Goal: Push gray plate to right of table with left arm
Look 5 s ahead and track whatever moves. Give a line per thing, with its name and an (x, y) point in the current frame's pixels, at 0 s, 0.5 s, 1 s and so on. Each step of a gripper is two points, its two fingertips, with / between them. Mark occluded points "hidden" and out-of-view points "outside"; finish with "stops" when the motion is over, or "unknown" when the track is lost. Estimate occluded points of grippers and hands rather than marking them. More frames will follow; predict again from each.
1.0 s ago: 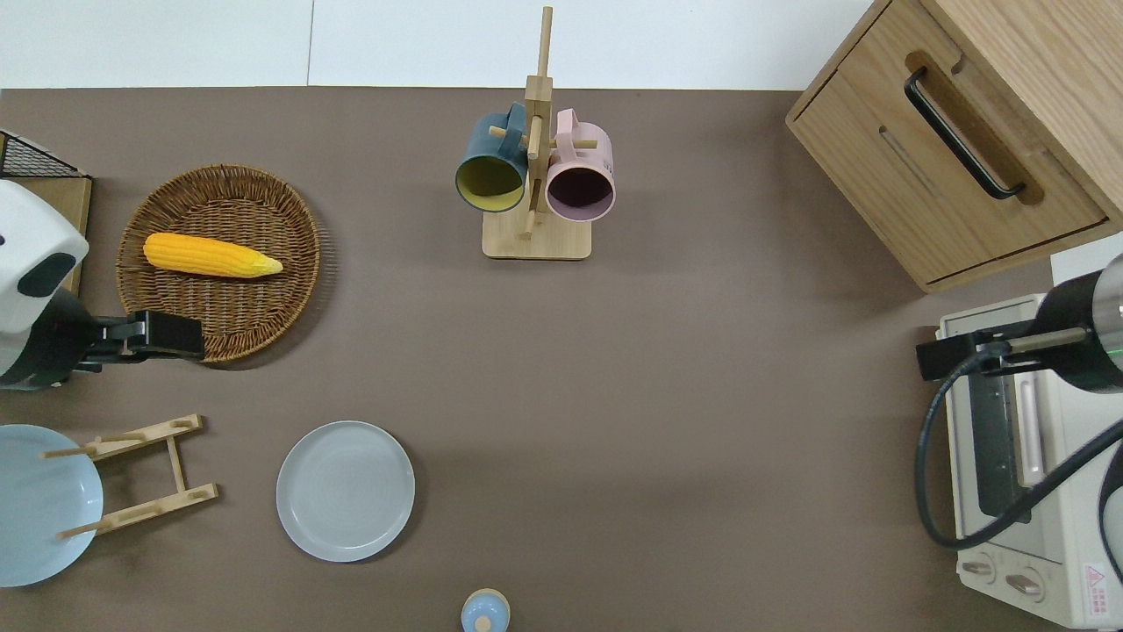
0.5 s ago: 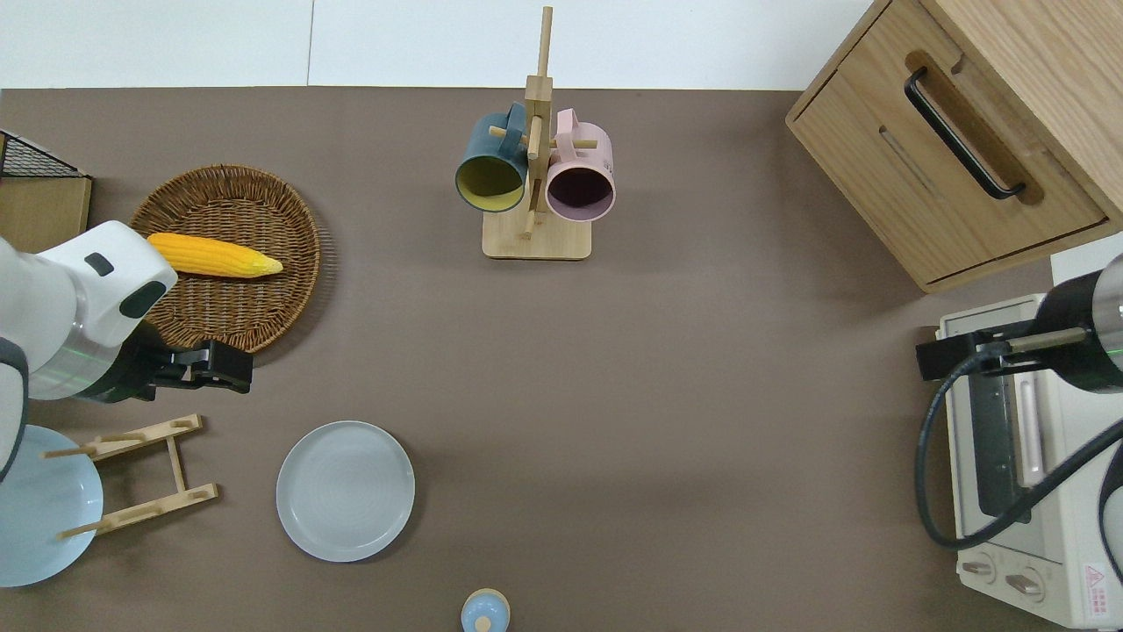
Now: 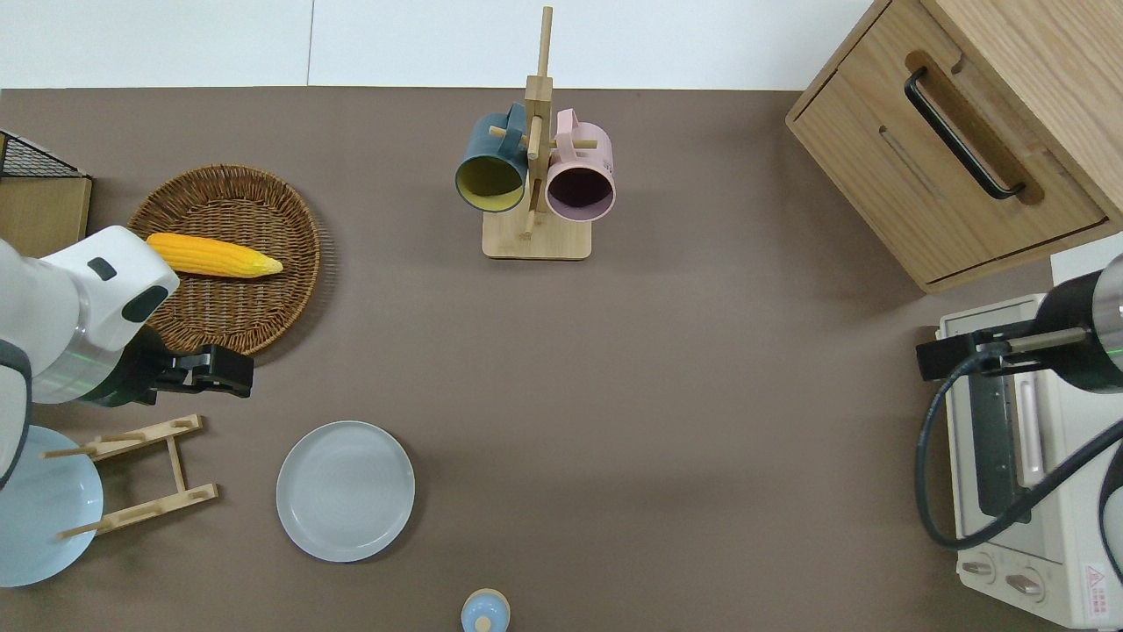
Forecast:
gray plate: (346, 492) (346, 492) (346, 492) (346, 492) (346, 492) (346, 492) (346, 492) (347, 489) (361, 484) (421, 480) (496, 480)
left gripper: (254, 362)/(251, 390) (273, 407)/(272, 431) (295, 456)/(295, 476) (305, 467)/(305, 484) (311, 481)/(311, 496) (310, 484)/(310, 499) (304, 481)/(304, 495) (302, 477)/(302, 491) (314, 473)/(314, 489) (380, 472)/(381, 487) (461, 477)/(464, 491)

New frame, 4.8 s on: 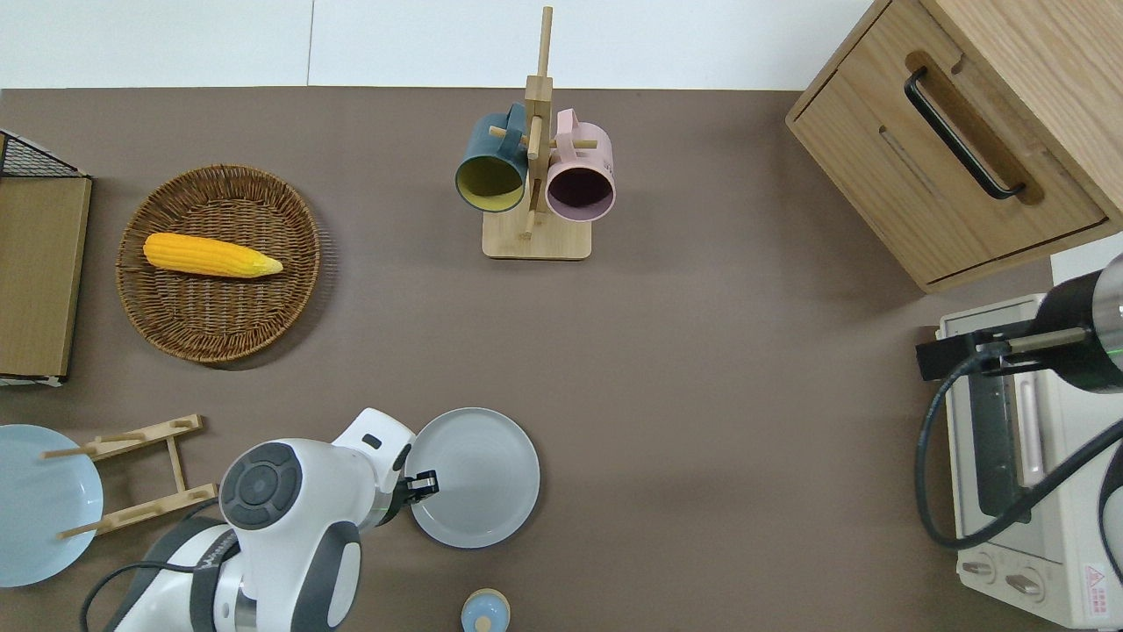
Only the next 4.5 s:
gray plate: (472, 478) (533, 482) (579, 479) (623, 475) (658, 472) (663, 471) stops
left gripper: (435, 474)/(439, 488) (499, 481)/(501, 495) (545, 480)/(548, 494) (590, 478)/(593, 493) (626, 476)/(629, 490) (636, 470)/(640, 485) (646, 465)/(651, 480) (603, 446)/(607, 464) (500, 413)/(502, 434) (397, 381)/(397, 404)

